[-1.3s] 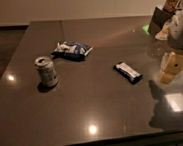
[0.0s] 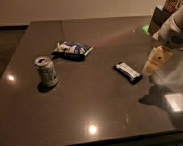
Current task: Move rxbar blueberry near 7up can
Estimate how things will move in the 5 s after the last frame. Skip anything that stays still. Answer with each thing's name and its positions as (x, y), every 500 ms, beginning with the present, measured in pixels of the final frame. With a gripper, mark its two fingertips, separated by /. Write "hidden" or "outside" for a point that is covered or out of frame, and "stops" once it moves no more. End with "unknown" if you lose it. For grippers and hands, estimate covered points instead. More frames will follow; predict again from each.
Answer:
blue and white rxbar blueberry: (128, 73) (128, 73) (128, 73) (128, 73) (128, 73) (128, 72) (129, 71) (116, 64) (104, 64) (93, 68) (85, 74)
robot gripper: (145, 75)/(146, 65) (137, 74)/(140, 64) (129, 76)/(134, 65) (124, 79)/(131, 67) (122, 81)/(130, 68) (124, 78)/(130, 68) (126, 75)/(129, 68) (114, 69)/(117, 62) (102, 69)/(105, 62) (92, 74)/(94, 66) (85, 79)/(87, 72)

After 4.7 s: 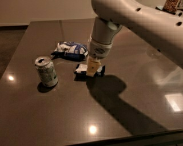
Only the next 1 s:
blue and white rxbar blueberry: (90, 70) (83, 74) (78, 76)
robot gripper: (90, 76)/(91, 68) (84, 80)/(85, 72) (79, 82)/(80, 74)

